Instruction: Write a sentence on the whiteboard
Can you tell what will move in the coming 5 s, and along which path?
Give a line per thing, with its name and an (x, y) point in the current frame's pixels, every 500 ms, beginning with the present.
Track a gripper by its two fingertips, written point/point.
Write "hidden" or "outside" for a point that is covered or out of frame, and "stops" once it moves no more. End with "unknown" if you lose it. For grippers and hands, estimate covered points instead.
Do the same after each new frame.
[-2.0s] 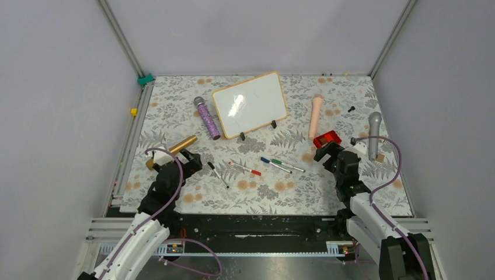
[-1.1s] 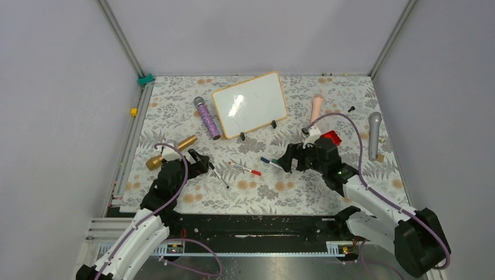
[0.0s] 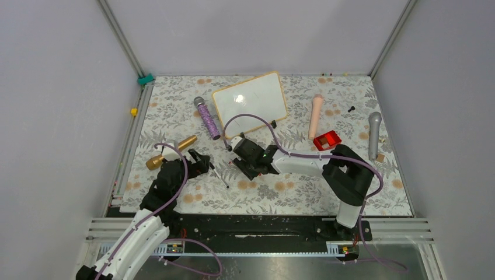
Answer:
white marker body with red end: (243, 168) (243, 168) (250, 141) (248, 135) (244, 138) (242, 141) (247, 144) (257, 166) (264, 173) stops
red marker cap: (256, 172) (256, 172) (255, 159) (249, 155) (245, 157) (243, 159) (244, 161) (249, 180) (253, 183) stops
robot's left gripper: (191, 162)/(208, 157) (191, 162)/(208, 157) (221, 158)/(231, 159) (244, 161)/(248, 167) (247, 160)/(250, 164) (249, 162)/(249, 162) (248, 165)/(249, 166) (252, 181)/(253, 183) (254, 183)/(255, 185) stops
robot's right gripper: (248, 174)/(254, 167) (252, 170)/(253, 170) (252, 151)/(252, 151) (248, 146)/(248, 146) (244, 150)/(244, 150) (241, 154)/(242, 153) (249, 153)/(266, 145) (268, 163)/(282, 156) (263, 171)/(273, 165) (260, 175)/(264, 173) (259, 177)/(263, 175)

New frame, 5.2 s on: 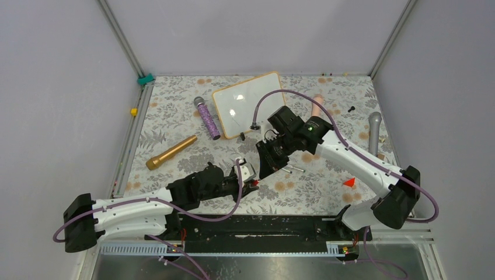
white marker body with red end: (268, 172) (273, 168) (288, 155) hidden hidden hidden hidden hidden hidden hidden hidden
red marker cap: (255, 183) (255, 181) (249, 181) (249, 172) (251, 175) stops
robot's left gripper: (258, 184)/(259, 186) (260, 177)/(261, 180) (249, 182)/(251, 184) (248, 180)/(250, 181) (239, 177)/(256, 181) (215, 167)/(233, 166) (213, 167)/(231, 167) (213, 167)/(230, 166) (203, 170)/(221, 167) (200, 165)/(220, 163) (196, 150)/(215, 145)
robot's right gripper: (261, 177)/(262, 176) (267, 169)/(268, 168) (285, 156)/(287, 156) (308, 154)/(309, 153) (308, 158)/(309, 158) (310, 163)/(312, 164) (304, 170)/(305, 170) (295, 176)/(297, 177) (299, 174)/(300, 175) (297, 165)/(298, 165) (286, 136)/(287, 136)

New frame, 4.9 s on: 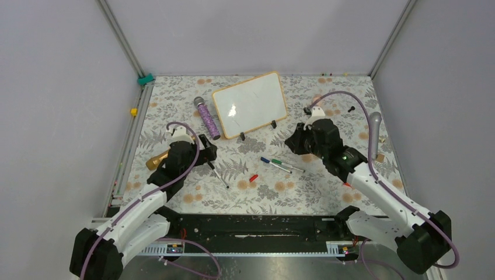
yellow-framed whiteboard: (250, 104) (250, 104) (250, 104) (250, 104) (250, 104) (250, 104) (250, 104) (250, 105) (253, 108) (256, 115) (260, 123)
robot's left gripper: (196, 151)/(215, 147) (198, 146)/(216, 141) (194, 148)/(212, 145) (199, 142)/(215, 136) (201, 129)/(217, 123) (206, 122)/(221, 118) (211, 122)/(225, 119) (222, 121)/(231, 120) (224, 122)/(233, 121) (228, 126)/(237, 126) (229, 132)/(238, 133)
robot's right gripper: (287, 141)/(288, 141) (297, 123)/(298, 123) (306, 128)/(307, 128) (310, 102)/(312, 103) (312, 88)/(313, 89) (303, 85)/(304, 86) (289, 88)/(290, 89) (284, 104)/(284, 105) (286, 102)/(286, 104) (287, 110)/(287, 111) (288, 115)/(289, 117)

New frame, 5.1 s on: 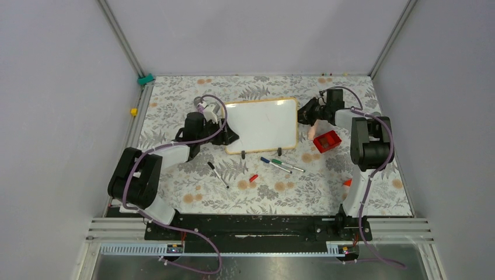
white marker body with red end: hidden hidden (320, 112) (323, 117) (326, 124) (318, 123) (304, 121) (300, 121) (297, 124) (288, 130) (287, 132)
robot's left gripper: (230, 135)/(239, 136) (230, 141)/(240, 143) (222, 142)/(238, 144) (209, 142)/(227, 143) (210, 144)/(228, 146) (211, 145)/(228, 147) (210, 144)/(228, 144) (205, 142)/(223, 141) stops
robot's right gripper: (289, 116)/(290, 118) (293, 115)/(293, 117) (312, 113)/(312, 114) (319, 115)/(319, 116) (325, 120)/(326, 121) (313, 121)/(314, 121) (299, 118)/(301, 118) (293, 109)/(294, 109) (294, 117)/(296, 116) (283, 130)/(285, 129) (280, 130)/(282, 129)

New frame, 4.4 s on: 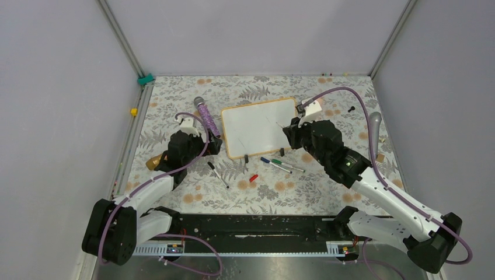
white marker body with red end: (288, 130) (287, 132) (282, 133) (267, 130) (261, 128) (258, 126) stops
robot's left gripper: (202, 140)/(221, 140) (202, 140)/(221, 140) (203, 140)/(221, 139) (207, 143)/(225, 143) (210, 144)/(227, 143) (215, 143)/(229, 143) (220, 145)/(231, 145) (225, 146)/(230, 146) (227, 146)/(229, 146) (220, 145)/(235, 146) (220, 145)/(235, 146)
robot's right gripper: (284, 128)/(286, 127) (279, 129)/(281, 129) (284, 134)/(285, 134) (261, 131)/(263, 131) (256, 128)/(258, 127) (253, 122)/(255, 122) stops

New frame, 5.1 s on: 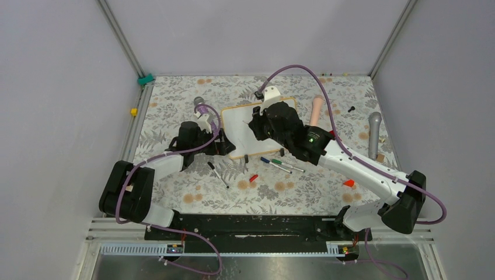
white marker body with red end: (255, 125) (255, 126) (252, 125) (247, 123) (242, 120) (237, 117) stops
robot's right gripper: (250, 124)/(252, 123) (250, 125)/(252, 124) (249, 125)/(251, 125) (243, 122)/(245, 121) (235, 115)/(237, 114) (234, 115)/(236, 114) (232, 115)/(234, 115) (232, 116)/(234, 115) (233, 118)/(235, 117) stops

